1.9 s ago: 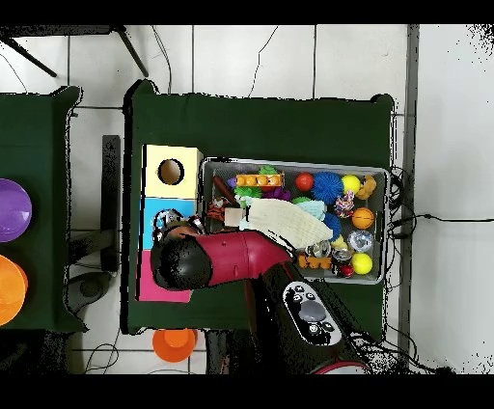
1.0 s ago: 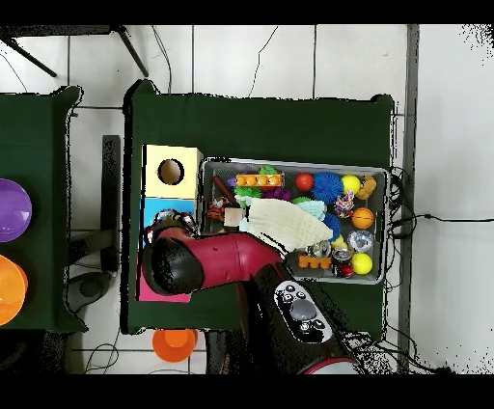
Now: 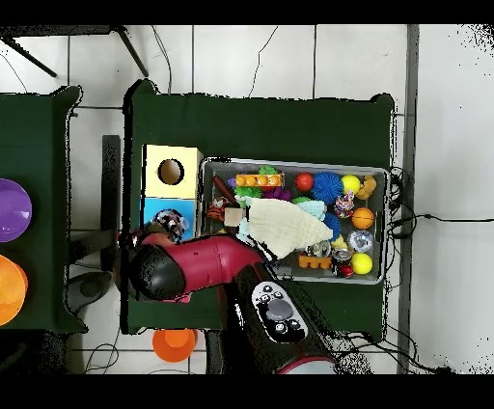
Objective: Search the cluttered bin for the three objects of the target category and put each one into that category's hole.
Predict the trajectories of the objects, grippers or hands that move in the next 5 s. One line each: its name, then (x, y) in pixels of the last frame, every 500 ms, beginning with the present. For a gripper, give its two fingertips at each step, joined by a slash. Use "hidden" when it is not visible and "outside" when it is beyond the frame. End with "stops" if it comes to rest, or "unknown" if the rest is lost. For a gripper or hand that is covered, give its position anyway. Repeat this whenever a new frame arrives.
gripper: (156, 220)/(156, 220) (159, 223)/(159, 223) (168, 225)/(168, 225) (173, 225)/(173, 225) (174, 225)/(174, 225) (173, 222)/(173, 222) (173, 217)/(173, 217) stops

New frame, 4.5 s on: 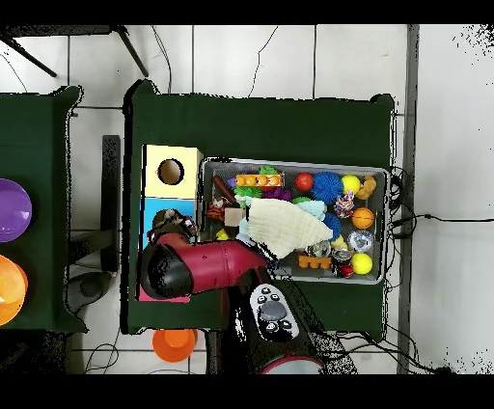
gripper: (176, 217)/(176, 217) (175, 216)/(175, 216) (175, 216)/(175, 216) (176, 210)/(176, 210) (179, 203)/(179, 203) (183, 216)/(183, 216) (188, 234)/(188, 234) (189, 236)/(189, 236) stops

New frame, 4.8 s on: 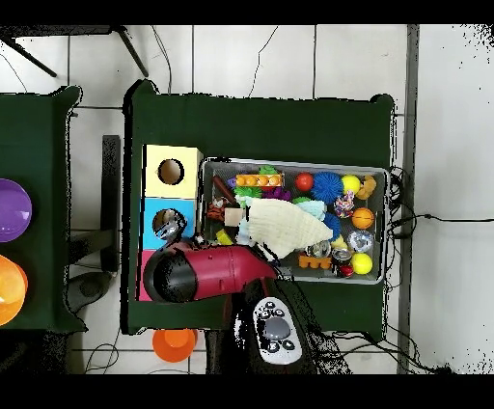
gripper: (190, 239)/(190, 239) (188, 217)/(188, 217) (184, 208)/(184, 208) (184, 211)/(184, 211) (207, 216)/(207, 216) (269, 200)/(269, 200) (342, 202)/(342, 202) (360, 218)/(360, 218) (366, 220)/(366, 220) (381, 206)/(381, 206) (380, 204)/(380, 204)

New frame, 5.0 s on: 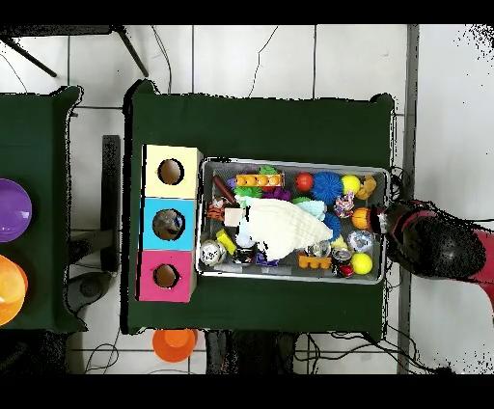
gripper: (380, 204)/(380, 204) (369, 196)/(369, 196) (361, 197)/(361, 197) (348, 201)/(358, 197) (339, 200)/(353, 193) (339, 201)/(353, 193) (350, 202)/(364, 194) (359, 208)/(372, 201) (360, 218)/(374, 211) (361, 225)/(375, 218) (358, 230)/(372, 223)

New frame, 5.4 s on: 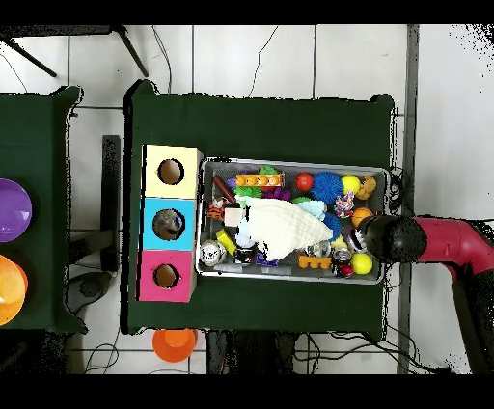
gripper: (358, 231)/(371, 224) (360, 236)/(372, 228) (360, 239)/(372, 232) (356, 239)/(368, 232) (355, 241)/(367, 234) (356, 241)/(368, 233) (356, 242)/(368, 234) (359, 241)/(370, 233) (367, 241)/(379, 233) stops

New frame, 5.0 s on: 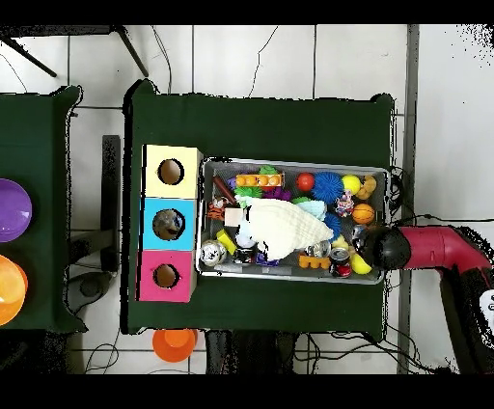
clear plastic bottle: (362, 235) (362, 235) (362, 235) (362, 233) (360, 231) (353, 224) (350, 222) (348, 222) (346, 221) stops
small orange basketball: (363, 214) (363, 214) (363, 214) (363, 212) (363, 208) (358, 203) (357, 203) (357, 204) (357, 205) (358, 206) (361, 208)
gripper: (365, 240)/(377, 233) (364, 240)/(377, 232) (364, 238)/(376, 231) (362, 235)/(375, 228) (356, 226)/(369, 218) (349, 222)/(360, 213) (347, 221)/(358, 213) (350, 216)/(350, 216) (345, 214)/(345, 214) (346, 212)/(346, 212) (348, 210)/(348, 210)

